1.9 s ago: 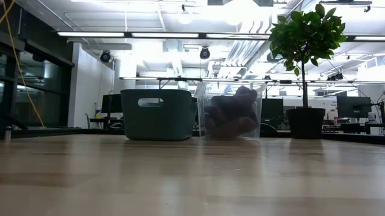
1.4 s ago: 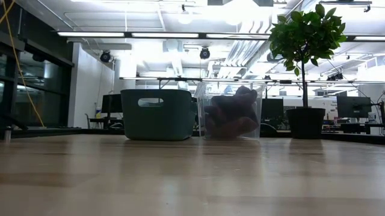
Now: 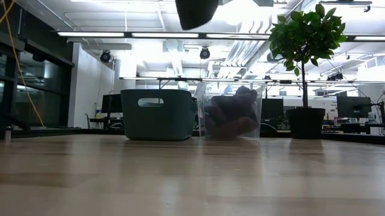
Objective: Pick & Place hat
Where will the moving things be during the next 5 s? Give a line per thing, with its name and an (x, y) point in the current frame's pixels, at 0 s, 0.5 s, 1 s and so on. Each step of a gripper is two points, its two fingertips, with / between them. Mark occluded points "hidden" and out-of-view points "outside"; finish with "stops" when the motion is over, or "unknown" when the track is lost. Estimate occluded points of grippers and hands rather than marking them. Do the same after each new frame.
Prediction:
dark hat: (194, 6) (174, 19) (158, 40) (157, 53) (152, 45) (142, 31) (140, 17) (140, 15) (142, 15) (143, 17) (143, 20)
robot's left gripper: outside outside outside outside (99, 8)/outside (108, 31)/(124, 19) (127, 34)/(142, 19) (130, 33)/(141, 22) (137, 26)/(137, 26) stops
robot's right gripper: outside (199, 10)/(199, 10) (175, 40)/(175, 40) (181, 51)/(181, 51) (178, 43)/(177, 43) (170, 28)/(170, 28) (168, 16)/(168, 15) (168, 14)/(168, 14) (168, 15)/(168, 14) (169, 17)/(166, 12) (174, 26)/(171, 17)

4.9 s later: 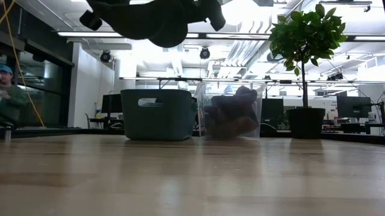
dark hat: (143, 19) (141, 23) (142, 29) (145, 38) (140, 50) (146, 64) (151, 80) (154, 89) (153, 94) (154, 101) (154, 102)
robot's left gripper: (136, 26)/(136, 26) (140, 24)/(140, 24) (139, 28)/(139, 28) (146, 37)/(146, 37) (140, 48)/(140, 48) (147, 61)/(147, 61) (151, 79)/(151, 79) (156, 85)/(156, 85) (155, 86)/(156, 85) (144, 93)/(154, 86) (136, 78)/(144, 74)
robot's right gripper: (172, 23)/(169, 15) (185, 39)/(180, 31) (197, 39)/(195, 31) (216, 45)/(218, 43) (236, 54)/(236, 54) (252, 49)/(252, 49) (251, 49)/(251, 49) stops

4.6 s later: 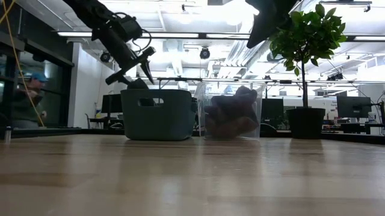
dark hat: (154, 102) (154, 102) (154, 102) (154, 102) (154, 103) (156, 100) (162, 95) (161, 101) (158, 106) (156, 108) (153, 108)
robot's left gripper: (143, 92)/(154, 84) (135, 77)/(142, 73) (133, 77)/(142, 74) (133, 84)/(144, 82) (139, 91)/(140, 91) (149, 86)/(149, 86) (166, 63)/(166, 63) (165, 72)/(165, 72) (150, 95)/(150, 95) (143, 97)/(148, 96) (135, 89)/(148, 87)

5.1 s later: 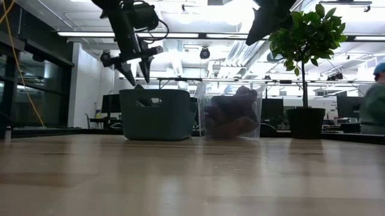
robot's left gripper: (136, 85)/(148, 83) (134, 83)/(134, 83) (139, 83)/(139, 83) (139, 93)/(139, 93) (141, 97)/(141, 97) (154, 66)/(154, 66) (153, 29)/(153, 29) (155, 8)/(155, 8) (125, 17)/(125, 17) (107, 41)/(107, 41) (108, 49)/(108, 49)
robot's right gripper: (247, 44)/(247, 44) (248, 44)/(248, 44) (248, 44)/(248, 44) (248, 44)/(248, 44) (248, 44)/(248, 44) (251, 37)/(251, 37) (266, 17)/(266, 17) (280, 3)/(280, 3) (284, 19)/(284, 19) (286, 31)/(286, 31) (286, 37)/(286, 37)

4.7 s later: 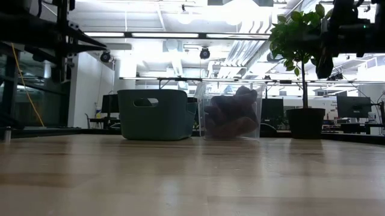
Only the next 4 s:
robot's left gripper: (108, 48)/(108, 48) (106, 50)/(106, 50) (103, 52)/(103, 52) (103, 58)/(103, 58) stops
robot's right gripper: (286, 40)/(286, 40) (285, 41)/(285, 41) (283, 51)/(283, 51) (284, 56)/(284, 56) (284, 63)/(284, 63) stops

